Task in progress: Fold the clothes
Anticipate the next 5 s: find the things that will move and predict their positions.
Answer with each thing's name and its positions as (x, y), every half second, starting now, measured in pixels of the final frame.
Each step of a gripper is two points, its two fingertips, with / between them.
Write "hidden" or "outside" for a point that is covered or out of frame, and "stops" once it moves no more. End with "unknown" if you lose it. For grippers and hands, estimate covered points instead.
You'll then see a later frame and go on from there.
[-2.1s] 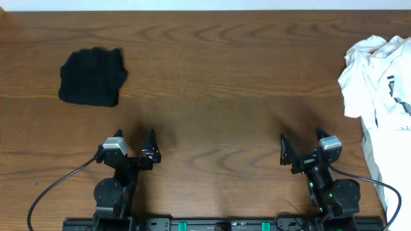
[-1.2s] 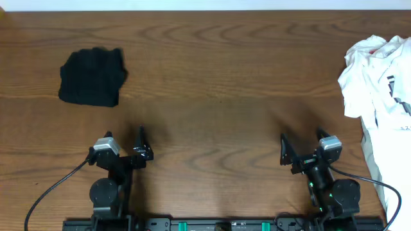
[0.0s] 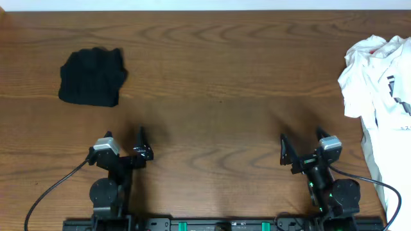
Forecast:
robot's right gripper: (282, 134)/(314, 127) (282, 134)/(314, 127) (282, 134)/(314, 127) (284, 133)/(316, 127) (313, 131)/(352, 129) (333, 92)/(382, 97) (342, 55)/(385, 60) (359, 52)/(377, 55) (360, 54)/(371, 58) (351, 53)/(362, 57) (356, 57)/(362, 60)

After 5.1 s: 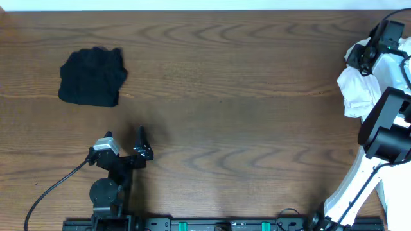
white T-shirt with robot print: (393, 122) (393, 120) (387, 117) (346, 112) (271, 118) (250, 122) stops
robot's right gripper: (357, 59)/(363, 61) (354, 54)/(354, 54) (356, 39)/(356, 39) (243, 53)/(243, 53) (149, 116)/(149, 116) (138, 120)/(142, 114) (162, 101)/(169, 96) (206, 96)/(212, 92) (208, 111)/(215, 107) stops

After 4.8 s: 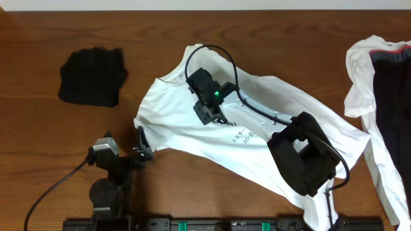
robot's right gripper: (205, 112)/(213, 108) (206, 112)/(213, 109) (206, 113)/(213, 109) (208, 113)/(212, 110) (210, 111)/(210, 111) (217, 89)/(217, 89) (244, 34)/(244, 34) (252, 14)/(252, 14) (254, 21)/(276, 16) (278, 4)/(280, 4) (268, 37)/(268, 37)

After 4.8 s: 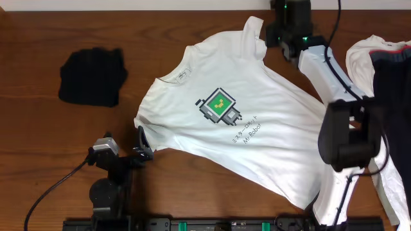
robot's right gripper: (272, 28)/(272, 28) (262, 48)/(262, 48) (262, 52)/(262, 52) (278, 52)/(278, 52) (287, 50)/(287, 50) (316, 12)/(316, 12) (288, 43)/(288, 43) (290, 55)/(290, 55) (315, 56)/(315, 56) (308, 56)/(320, 57) (302, 53)/(331, 57)

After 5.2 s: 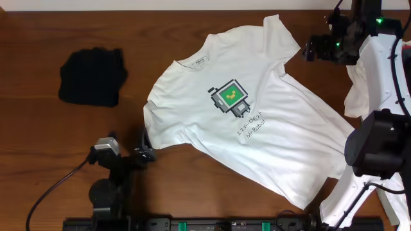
white T-shirt with robot print: (255, 111) (255, 111) (255, 111) (255, 111) (255, 111) (255, 111) (255, 111) (255, 111) (253, 111) (246, 114) (245, 114)
robot's left gripper: (116, 131)/(145, 127) (120, 132)/(152, 128) (133, 123)/(147, 122) (132, 129)/(139, 128) (137, 130)/(144, 129) (140, 136)/(146, 134) (155, 133)/(162, 132) (160, 131)/(161, 131) (138, 133)/(139, 133) (115, 134)/(131, 130) (104, 132)/(120, 124)

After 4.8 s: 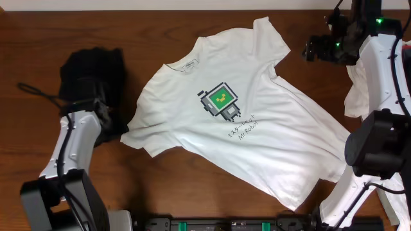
white T-shirt with robot print: (245, 114) (245, 114) (245, 114) (245, 114) (235, 118) (229, 121) stops
robot's left gripper: (103, 137)/(121, 129) (119, 132)/(124, 130) (130, 138)/(132, 137) (129, 141)/(129, 141) (118, 154)/(118, 154) (106, 159)/(110, 155) (110, 142)/(128, 130) (108, 145)/(133, 128) stops
robot's right gripper: (301, 54)/(330, 58) (301, 54)/(330, 58) (301, 54)/(330, 58) (301, 54)/(330, 58) (301, 54)/(330, 58) (301, 54)/(330, 58) (301, 54)/(330, 58) (298, 67)/(324, 73) (319, 97)/(320, 98) (323, 128)/(324, 128) (319, 140)/(319, 140)

